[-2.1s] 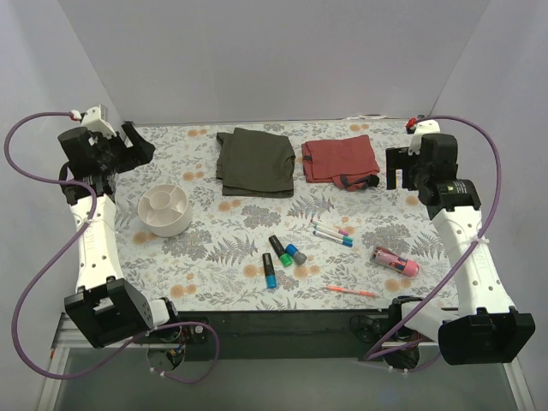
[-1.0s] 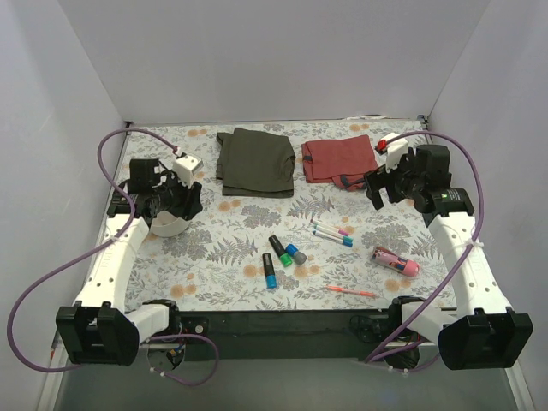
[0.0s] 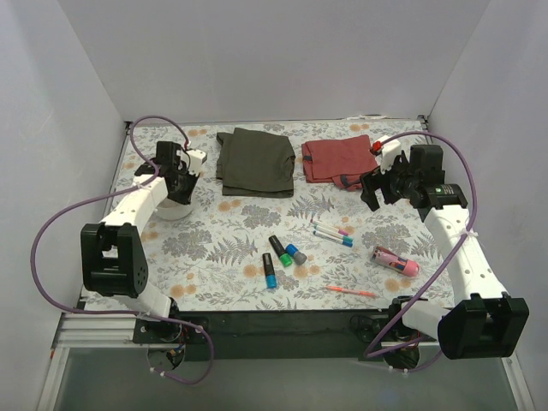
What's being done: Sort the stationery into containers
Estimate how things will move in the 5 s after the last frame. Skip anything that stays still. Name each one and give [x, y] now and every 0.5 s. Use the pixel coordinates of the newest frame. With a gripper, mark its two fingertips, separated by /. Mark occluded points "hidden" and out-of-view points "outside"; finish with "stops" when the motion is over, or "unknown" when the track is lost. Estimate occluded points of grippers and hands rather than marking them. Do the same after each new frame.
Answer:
white round divided organizer: [170, 197] [217, 143] [282, 187] [297, 197] [301, 197] [305, 196] stops
robot's left gripper: [188, 200]/[190, 201] [228, 148]/[230, 149] [287, 198]/[288, 200] [302, 209]/[302, 211] [308, 213]/[308, 215] [309, 202]/[311, 216] [282, 169]/[293, 197] [248, 226]/[264, 243] [254, 254]/[244, 274] [266, 262]/[249, 275] [273, 268]/[258, 276]
robot's right gripper: [362, 196]/[386, 181] [363, 198]/[386, 182] [368, 198]/[392, 183] [375, 205]/[401, 191] [375, 209]/[401, 195] [378, 210]/[404, 196] [375, 222]/[401, 207] [371, 225]/[397, 214] stops

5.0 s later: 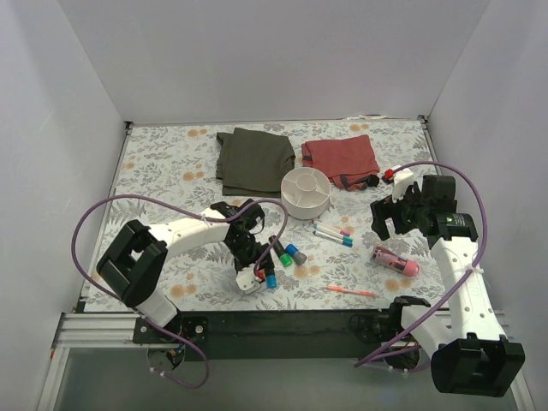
black highlighter with blue cap: [269, 271] [269, 271] hidden [286, 243] hidden [297, 137] [301, 143] [302, 155] hidden [301, 177] [301, 177]
robot's left gripper: [273, 268]/[258, 276] [281, 275]/[267, 280] [277, 280]/[267, 283] [301, 251]/[294, 257] [301, 148]/[304, 156] [300, 124]/[307, 127] [303, 134]/[308, 137] [303, 149]/[308, 152] [300, 158]/[311, 165] [281, 129]/[290, 157] [271, 250]/[260, 267]
robot's right gripper: [373, 226]/[398, 212] [373, 226]/[398, 212] [373, 228]/[397, 213] [373, 228]/[396, 212] [371, 219]/[395, 205] [373, 209]/[398, 197] [375, 201]/[399, 189] [374, 202]/[398, 190] [372, 202]/[396, 191] [373, 204]/[397, 192] [372, 213]/[396, 199]

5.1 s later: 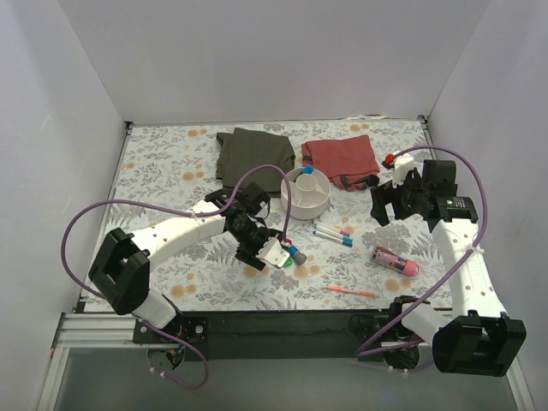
black highlighter with green cap: [280, 251] hidden hidden hidden hidden [311, 196] [284, 132] [293, 143] [296, 152] [298, 159] [299, 168]
short grey stick with blue cap: [296, 254] [296, 254] hidden hidden hidden [315, 234] stops
robot's left gripper: [272, 251]/[260, 267] [282, 257]/[272, 269] [289, 256]/[278, 267] [287, 258]/[280, 264] [299, 241]/[293, 248] [322, 186]/[322, 197] [288, 118]/[295, 121] [295, 130]/[301, 132] [297, 141]/[303, 143] [300, 147]/[305, 149] [301, 156]/[306, 158]
robot's right gripper: [372, 213]/[396, 199] [371, 218]/[395, 205] stops

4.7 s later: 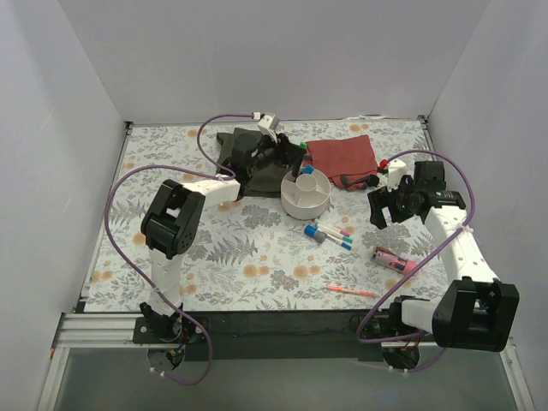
black highlighter with green cap: [299, 160] [300, 171] stops
short grey stick with blue cap: [315, 234] [315, 234] [315, 234] [315, 234] [315, 234] [315, 234] [315, 234] [307, 253] [298, 275] [314, 301] [324, 314]
white pen with blue cap: [333, 240] [333, 240] [333, 240] [333, 240] [333, 240] [333, 240] [333, 240] [333, 241] [333, 242] [334, 226] [327, 215]
robot's left gripper: [301, 148]/[306, 150] [300, 156]/[308, 159] [294, 148]/[308, 156] [259, 140]/[275, 164] [253, 201]/[262, 223] [252, 201]/[262, 222] [253, 201]/[263, 221] [253, 202]/[263, 221] [258, 203]/[266, 223] [280, 214]/[285, 234] [306, 194]/[311, 210]
robot's right gripper: [372, 220]/[395, 208] [372, 219]/[395, 207] [371, 218]/[395, 206] [362, 230]/[378, 214] [348, 246]/[352, 234] [345, 252]/[347, 242] [343, 250]/[344, 242] [343, 252]/[344, 243] [348, 246]/[348, 245] [357, 225]/[357, 224] [341, 206]/[340, 206]

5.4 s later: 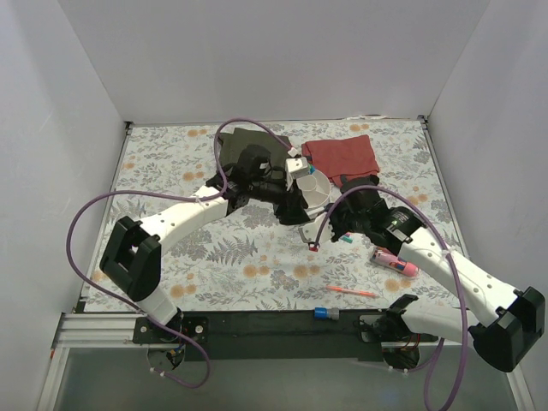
white pen with blue cap: [320, 209] [312, 211] [307, 214] [303, 216] [302, 214] [292, 201] [286, 176] [294, 166] [298, 172] [295, 182] [293, 186]
robot's left gripper: [308, 208]/[312, 222] [315, 210]/[316, 217] [318, 211]/[320, 218] [319, 216]/[320, 221] [320, 216]/[321, 219] [315, 199]/[316, 202] [303, 164]/[305, 167] [307, 156]/[309, 158] [311, 162]/[313, 164] [305, 171]/[309, 175] [318, 140]/[321, 156]
robot's right gripper: [328, 207]/[328, 207] [322, 204]/[322, 204] [321, 208]/[320, 208] [321, 208]/[321, 208] [320, 207]/[320, 206] [344, 203]/[344, 180] [344, 200]/[360, 180] [345, 196]/[363, 183] [349, 194]/[367, 182] [349, 192]/[366, 179] [359, 187]/[378, 176]

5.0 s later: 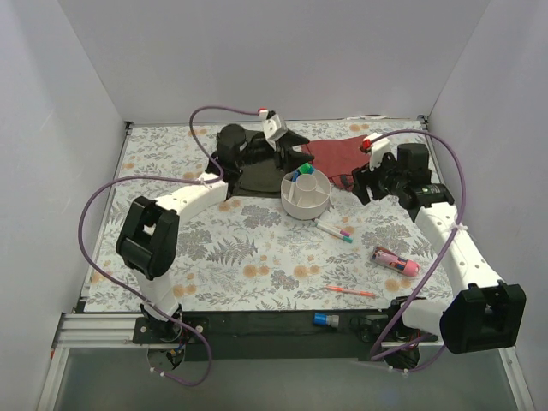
white pen with teal cap: [334, 234] [334, 234] [334, 234] [334, 234] [335, 237] [328, 225] [307, 189] [292, 174] [296, 174] [292, 177] [287, 184]
robot's left gripper: [310, 143]/[315, 157] [351, 230]/[345, 243] [344, 234]/[340, 244] [349, 236]/[345, 245] [348, 239]/[345, 247] [333, 248]/[332, 250] [325, 169]/[325, 172] [304, 156]/[305, 157] [304, 160]/[305, 161] [299, 161]/[301, 163] [289, 151]/[293, 157]
robot's right gripper: [353, 189]/[372, 177] [404, 181]/[428, 181] [403, 183]/[423, 183] [400, 187]/[418, 185] [400, 190]/[416, 188] [400, 191]/[416, 186] [361, 213]/[372, 200] [365, 207]/[386, 189] stops

